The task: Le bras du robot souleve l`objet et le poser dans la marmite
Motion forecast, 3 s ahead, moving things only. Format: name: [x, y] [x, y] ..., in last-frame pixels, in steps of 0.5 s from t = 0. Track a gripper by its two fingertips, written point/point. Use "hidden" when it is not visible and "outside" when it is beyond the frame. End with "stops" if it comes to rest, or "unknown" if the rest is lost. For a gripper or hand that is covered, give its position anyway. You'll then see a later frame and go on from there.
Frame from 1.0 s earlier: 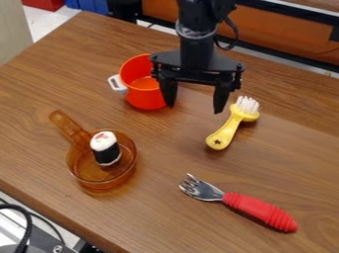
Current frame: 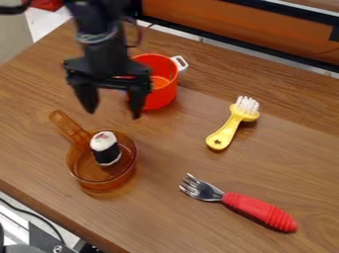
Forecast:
black and white sushi roll: [105, 148] [105, 148] [105, 148] [102, 139] [114, 99] [140, 62] [148, 58]
black robot gripper: [91, 113]/[136, 118] [80, 140]/[124, 143] [76, 158]/[121, 161] [83, 148]/[115, 150] [99, 109]/[125, 108] [127, 74]/[151, 70] [135, 69]/[161, 64]

